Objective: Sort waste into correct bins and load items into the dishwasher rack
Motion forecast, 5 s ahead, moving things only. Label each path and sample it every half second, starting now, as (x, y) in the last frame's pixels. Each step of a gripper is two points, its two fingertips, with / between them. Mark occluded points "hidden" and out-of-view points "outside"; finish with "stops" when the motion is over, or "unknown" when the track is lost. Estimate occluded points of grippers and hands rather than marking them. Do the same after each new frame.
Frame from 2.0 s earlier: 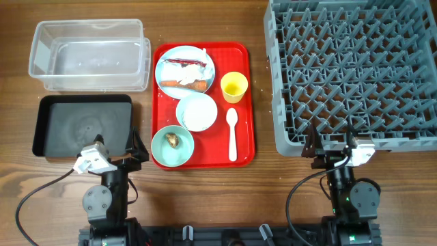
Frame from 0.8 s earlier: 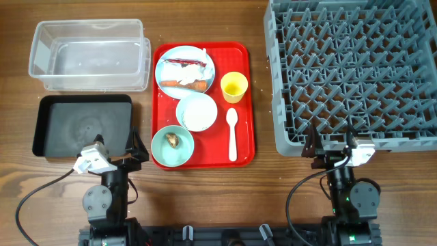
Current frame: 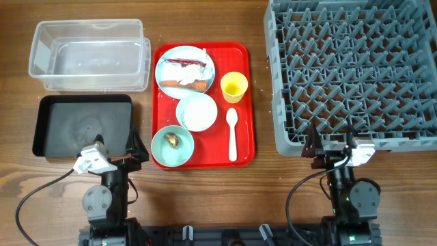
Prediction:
red wrapper: (186, 62) (186, 62) (186, 62) (186, 62) (186, 62) (186, 62) (186, 62) hidden hidden (100, 48) (97, 49)
crumpled white napkin: (187, 70) (187, 70) (187, 70) (187, 70) (187, 70) (187, 70) (188, 70) (175, 58) (139, 28) (111, 64) (109, 64)
robot's left gripper: (101, 135)/(133, 127) (101, 135)/(133, 127) (101, 135)/(133, 127) (97, 125)/(134, 121) (93, 74)/(130, 62) (139, 48)/(176, 43) (173, 70)/(201, 58) (188, 67)/(188, 67) (124, 13)/(124, 13) (86, 49)/(111, 30) (145, 47)/(180, 44)
robot's right gripper: (312, 124)/(347, 125) (312, 124)/(347, 125) (312, 124)/(347, 125) (326, 116)/(366, 114) (313, 68)/(352, 66) (300, 70)/(335, 73) (300, 77)/(334, 80) (299, 78)/(333, 82) stops

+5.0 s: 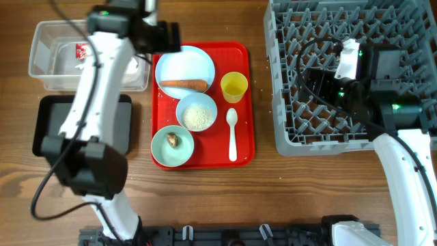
carrot: (184, 85) (184, 85) (184, 85) (165, 65) (81, 98) (86, 133) (87, 139) stops
light blue bowl: (197, 112) (197, 112) (197, 112) (197, 112) (197, 112) (197, 112) (197, 112) (197, 112) (162, 113) (119, 114) (86, 116)
white rice: (197, 117) (197, 117) (197, 117) (197, 117) (197, 117) (197, 117) (197, 117) (197, 117) (162, 118) (118, 119) (86, 129)
robot's left gripper: (145, 47)/(180, 44) (180, 84)/(197, 68) (181, 91)/(197, 78) (181, 70)/(184, 68) (74, 127)/(76, 123) (80, 145)/(90, 117) (164, 83)/(197, 82) (212, 113)/(226, 117) (215, 117)/(215, 117) (154, 97)/(154, 97) (87, 110)/(87, 110)

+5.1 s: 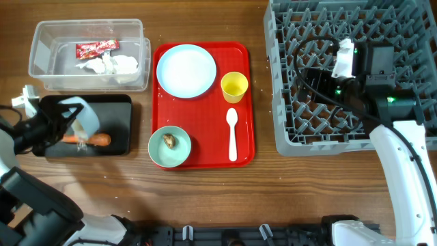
light blue bowl: (80, 116) (81, 100) (74, 100) (79, 113) (101, 106) (123, 99) (164, 81) hidden (203, 112) stops
green bowl: (169, 146) (169, 146) (169, 146) (169, 146) (169, 146) (169, 146) (169, 146) (169, 146) (169, 146) (145, 134) (104, 112)
brown food scrap: (169, 141) (169, 141) (169, 141) (169, 141) (169, 141) (169, 141) (169, 141) hidden hidden hidden (88, 127)
robot's left gripper: (82, 106)/(82, 106) (78, 92)/(78, 92) (66, 91)/(66, 91) (69, 99)/(69, 99) (72, 100)/(72, 100) (112, 99)/(112, 99) (218, 107)/(218, 107) (190, 111)/(216, 116) (186, 150)/(193, 150) (179, 128)/(180, 128) (86, 97)/(86, 97)
robot's right gripper: (295, 80)/(329, 85) (295, 82)/(329, 87) (295, 83)/(329, 88) (295, 84)/(328, 89) (295, 88)/(327, 93) (297, 95)/(331, 99) (297, 95)/(331, 99) (295, 95)/(328, 100) stops

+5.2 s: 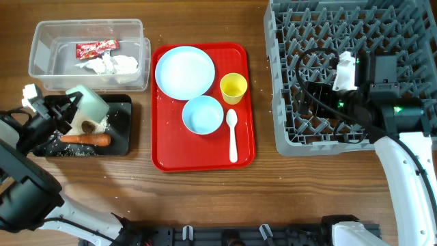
green bowl: (88, 104) (144, 120) (167, 137) (175, 148) stops
yellow cup: (234, 88) (234, 88) (234, 88) (234, 88) (228, 80) (215, 60) (216, 48) (229, 52) (238, 57) (287, 89) (336, 122)
robot's left gripper: (81, 94)/(81, 94) (152, 107)/(152, 107) (191, 147)/(198, 149) (201, 62)/(230, 68) (217, 85)/(225, 87) (200, 58)/(200, 58) (217, 58)/(218, 58) (230, 56)/(230, 56) (230, 57)/(229, 56) (184, 51)/(194, 44) (169, 68)/(197, 68)
robot's right gripper: (295, 96)/(328, 101) (295, 95)/(328, 100) (295, 95)/(328, 100) (295, 91)/(328, 96) (295, 92)/(328, 97) (284, 71)/(314, 70) (232, 69)/(244, 53) (231, 68)/(236, 50) (232, 63)/(235, 51) (277, 63)/(288, 66) (331, 113)/(354, 121)

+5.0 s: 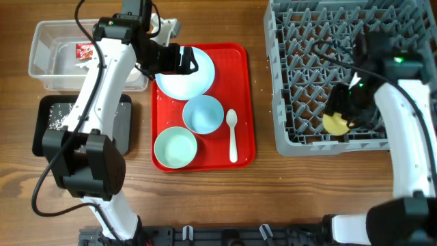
light blue bowl: (203, 115) (203, 115) (203, 115) (203, 115) (203, 115) (203, 115) (203, 115) (203, 115) (205, 114) (208, 113) (239, 87)
white spoon: (232, 135) (232, 135) (232, 135) (232, 135) (232, 135) (249, 133) (265, 119) (281, 106) (284, 103) stops
robot's left gripper: (169, 68)/(197, 68) (167, 69)/(196, 70) (157, 73)/(187, 67) (129, 77)/(159, 66) (128, 77)/(158, 66) (128, 77)/(158, 66) (128, 78)/(158, 67) (131, 79)/(162, 69) (150, 78)/(182, 74) (150, 75)/(182, 71) (150, 73)/(182, 69)
robot's right gripper: (331, 113)/(354, 121) (309, 113)/(342, 124) (250, 91)/(283, 89) (222, 132)/(241, 127) (231, 134)/(237, 133) (248, 130)/(249, 129) (294, 86)/(295, 86) (276, 87)/(302, 85) (221, 99)/(235, 97) (226, 109)/(228, 109) (262, 84)/(262, 84)

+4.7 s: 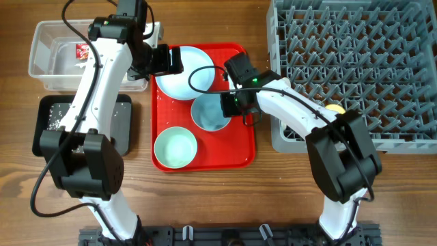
light blue bowl: (211, 111) (258, 71) (305, 31) (325, 15) (319, 17) (309, 19) (294, 42) stops
robot's left gripper: (150, 74)/(182, 69) (150, 73)/(182, 69) (150, 73)/(182, 69) (150, 73)/(182, 69) (150, 73)/(182, 69) (150, 73)/(182, 69) (150, 73)/(182, 69) (150, 73)/(182, 69) (137, 69)/(168, 60) (76, 78)/(101, 53) (76, 78)/(101, 53)
robot's right gripper: (229, 109)/(229, 109) (294, 71)/(294, 71) (336, 32)/(336, 32) (337, 17)/(337, 17) (329, 17)/(329, 16) (307, 22)/(320, 16) (283, 24)/(308, 10) (256, 52)/(291, 37) (213, 71)/(239, 74) (184, 143)/(205, 128) (197, 138)/(207, 129)

